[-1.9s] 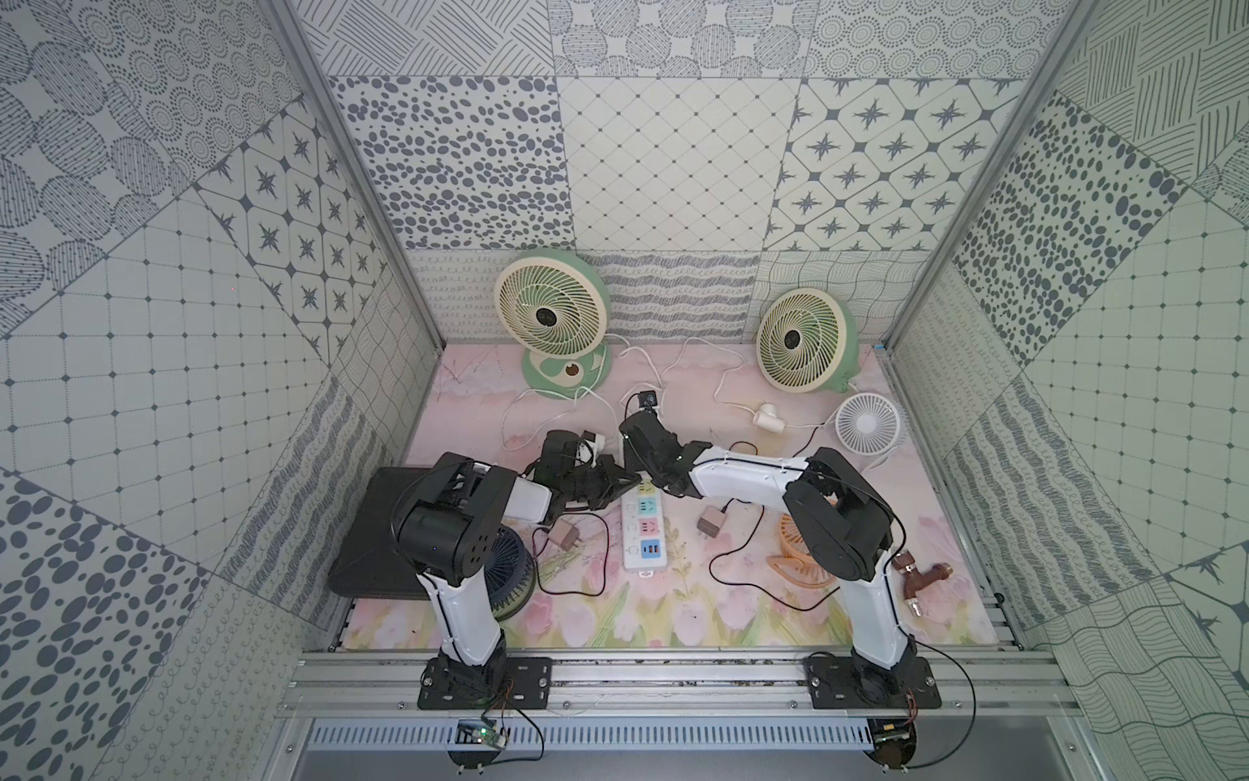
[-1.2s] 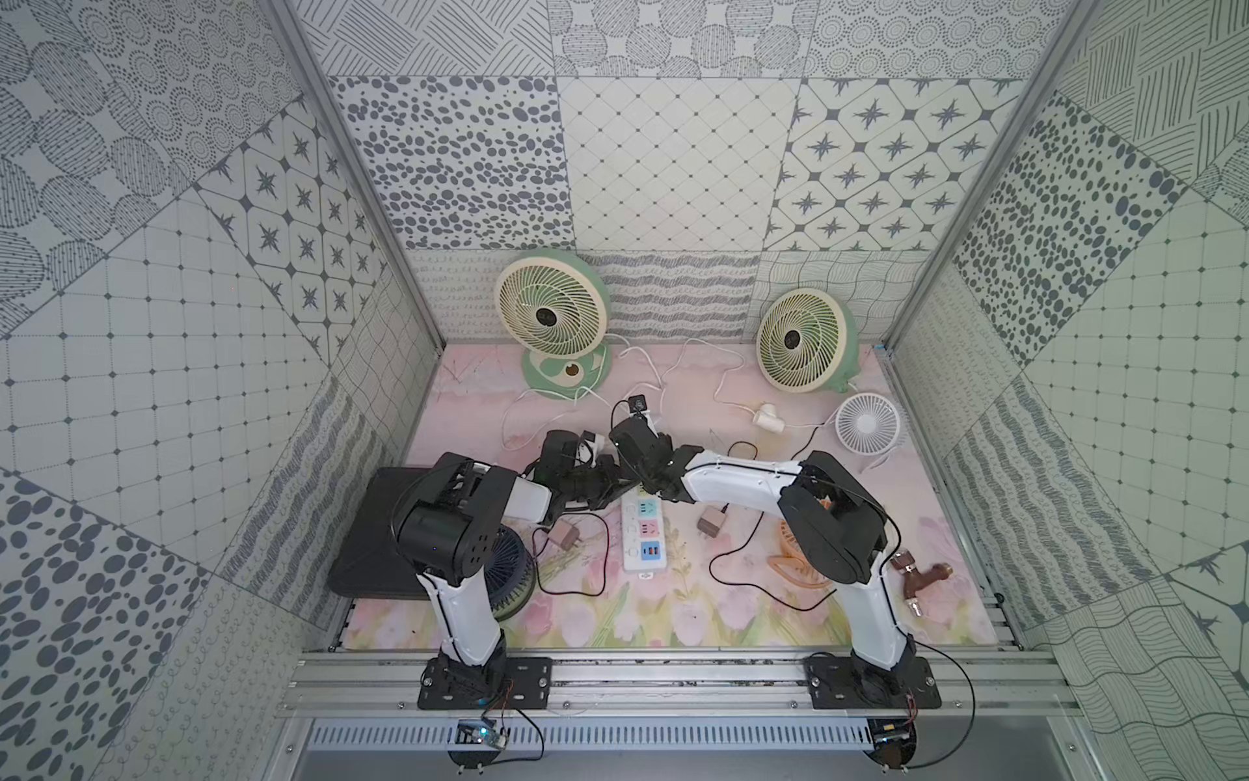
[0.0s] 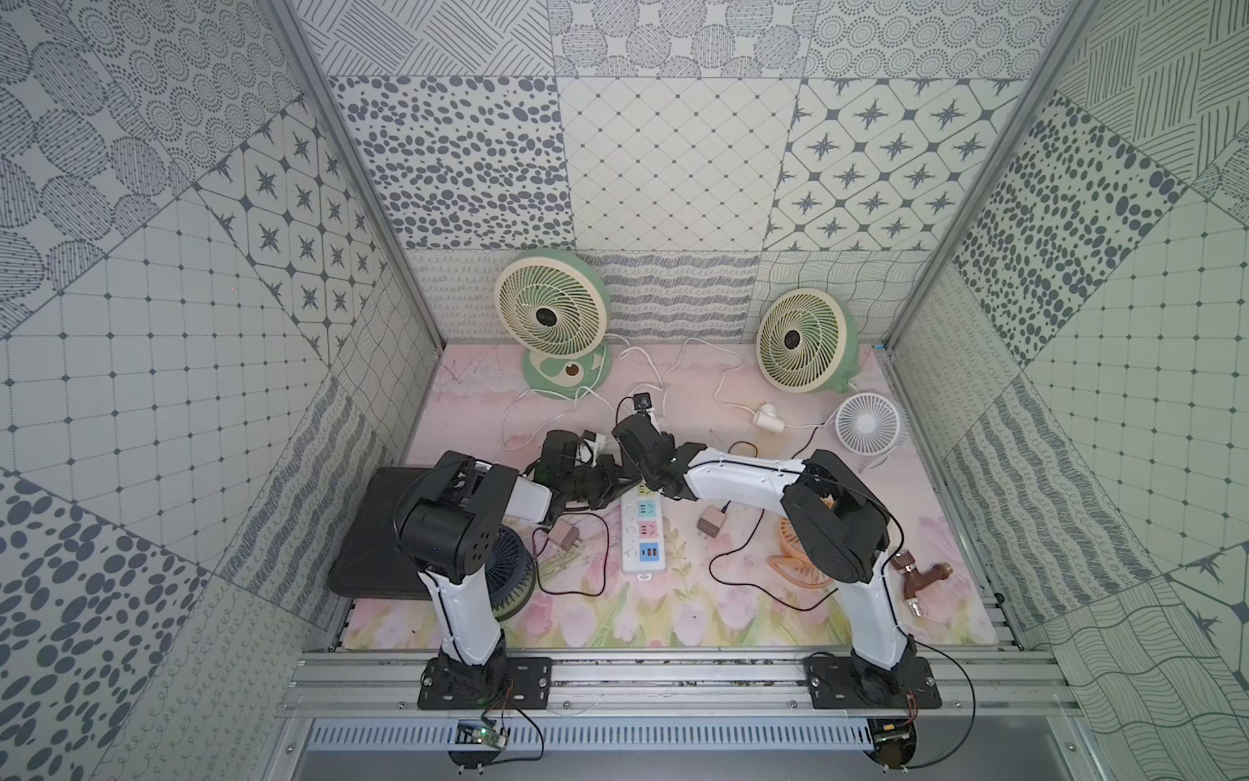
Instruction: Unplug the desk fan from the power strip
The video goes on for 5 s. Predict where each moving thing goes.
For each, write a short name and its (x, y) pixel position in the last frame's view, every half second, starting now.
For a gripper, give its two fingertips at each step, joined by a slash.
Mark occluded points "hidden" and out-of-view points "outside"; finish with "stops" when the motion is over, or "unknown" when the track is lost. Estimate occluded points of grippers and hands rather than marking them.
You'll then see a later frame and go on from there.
left gripper: (642, 482)/(642, 476) (642, 482)/(642, 476) (642, 482)/(642, 476) (642, 482)/(642, 476) (642, 482)/(642, 476) (642, 482)/(642, 476) (640, 482)/(640, 476) (633, 482)/(632, 475) (607, 470)/(609, 460) (578, 467)/(581, 452) (565, 478)/(568, 455)
right gripper: (626, 473)/(626, 461) (620, 476)/(620, 464) (625, 473)/(625, 461) (623, 476)/(623, 464) (626, 473)/(626, 461) (626, 473)/(626, 461) (628, 471)/(628, 459) (668, 438)/(668, 425) (703, 424)/(704, 407) (716, 422)/(718, 401) (759, 440)/(762, 416)

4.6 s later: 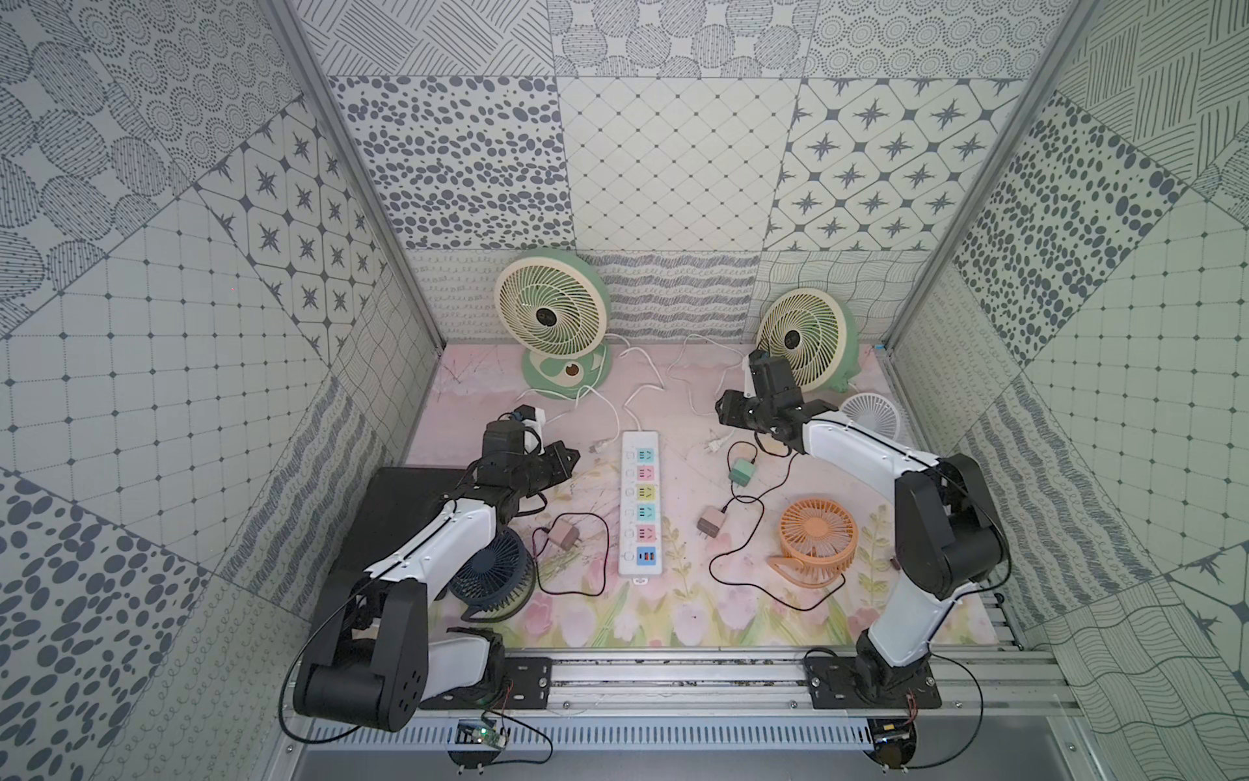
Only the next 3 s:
left gripper: (574, 467)/(578, 451) (564, 480)/(567, 456) (554, 492)/(558, 463) (564, 502)/(568, 469) (566, 492)/(572, 457) stops
right gripper: (718, 422)/(720, 400) (766, 443)/(769, 418) (810, 463)/(814, 435) (806, 474)/(810, 443) (800, 474)/(800, 439) stops

